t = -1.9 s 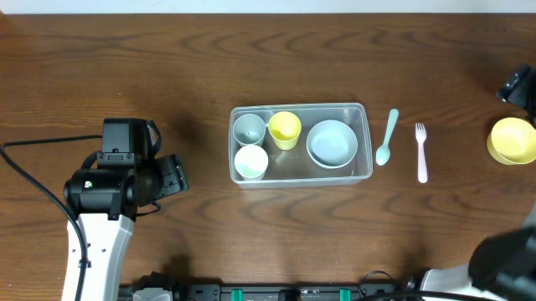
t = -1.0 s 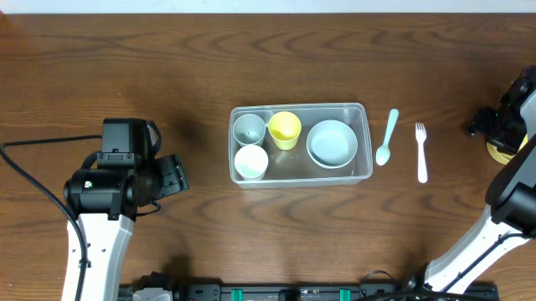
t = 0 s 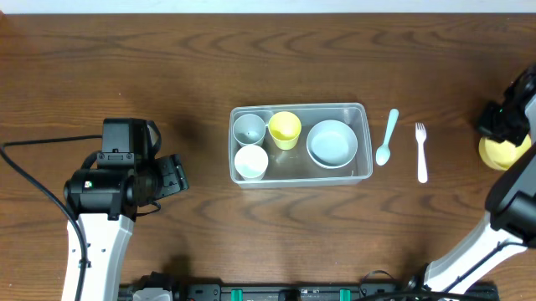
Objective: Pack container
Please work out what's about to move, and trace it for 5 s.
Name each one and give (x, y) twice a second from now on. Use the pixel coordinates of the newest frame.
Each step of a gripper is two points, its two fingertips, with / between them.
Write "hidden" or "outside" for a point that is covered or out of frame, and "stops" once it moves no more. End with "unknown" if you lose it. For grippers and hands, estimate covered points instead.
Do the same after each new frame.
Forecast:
yellow bowl: (504, 147) (425, 75) (359, 100) (340, 127) (334, 143) stops
robot's right gripper: (487, 132)/(487, 132) (411, 71)/(411, 71) (324, 116)/(324, 116) (321, 149)/(321, 149) (311, 155)/(330, 142) (332, 111)/(366, 97) (448, 95)/(495, 106) (413, 120)/(449, 126) (403, 133)/(437, 138) stops

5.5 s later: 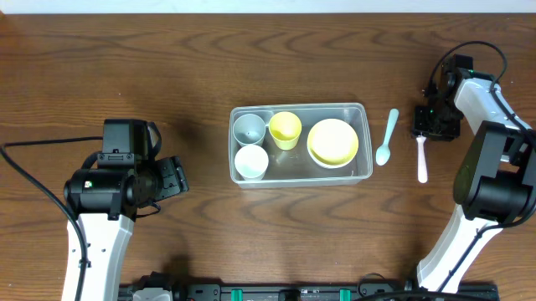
pale pink plastic fork: (421, 152) (422, 152) (422, 155) (353, 156) (297, 157) (294, 158) (290, 159) stops
robot's right gripper: (414, 136)/(431, 138) (418, 136)/(427, 138) (419, 137)/(427, 139) (366, 93)/(374, 88) (293, 144)/(296, 133) (293, 146)/(296, 136) (342, 97)/(360, 86) (398, 113)/(424, 120) (382, 144)/(404, 151) (376, 148)/(398, 155) (375, 152)/(397, 159)

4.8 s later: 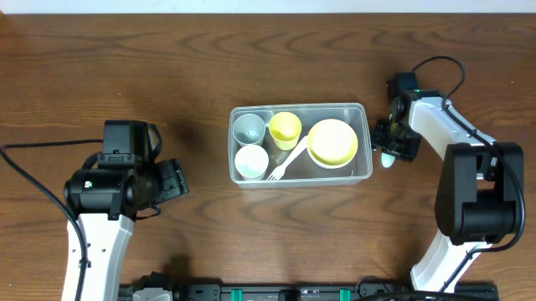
mint green plastic spoon: (391, 140) (391, 140) (389, 140) (389, 140) (389, 140) (387, 88) (309, 114) (296, 147) (295, 161) stops
robot's left gripper: (147, 191)/(180, 179) (147, 191)/(180, 179) (147, 192)/(180, 180) (147, 192)/(180, 180) (147, 192)/(180, 180) (147, 192)/(180, 180) (147, 192)/(180, 180) (147, 192)/(180, 179) (147, 192)/(180, 179) (147, 192)/(180, 179) (147, 178)/(186, 168)
robot's right gripper: (376, 151)/(397, 158) (375, 153)/(397, 160) (376, 155)/(390, 160) (377, 155)/(388, 159) (378, 154)/(388, 158) (392, 90)/(405, 89) (322, 151)/(327, 139) (320, 173)/(321, 161) (319, 175)/(321, 157) (316, 184)/(322, 149) (318, 114)/(354, 86)

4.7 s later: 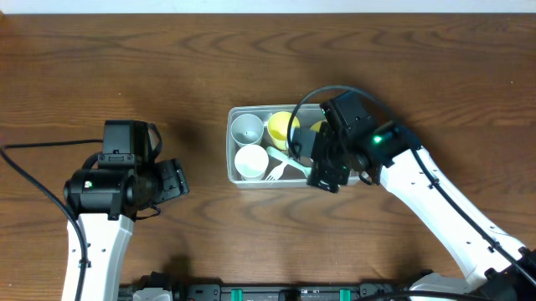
robot's left gripper: (147, 191)/(180, 179) (153, 146)/(199, 140) (163, 128)/(207, 125) (144, 144)/(194, 142) (132, 209)/(181, 206) stops
robot's right gripper: (307, 176)/(318, 138) (359, 92)/(403, 78) (377, 97)/(423, 90) (399, 113)/(448, 114) (408, 179)/(458, 185) (405, 187)/(453, 193) (403, 195)/(450, 201) (395, 194)/(441, 196) (393, 164)/(442, 159) (381, 171)/(428, 164) (381, 171)/(428, 164)

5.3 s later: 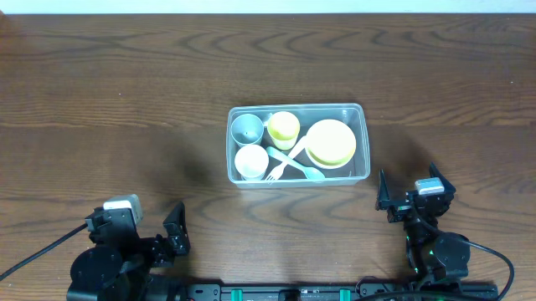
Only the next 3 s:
robot's left gripper: (132, 209)/(181, 205) (126, 221)/(174, 213) (132, 179)/(177, 173) (135, 172)/(178, 165) stops

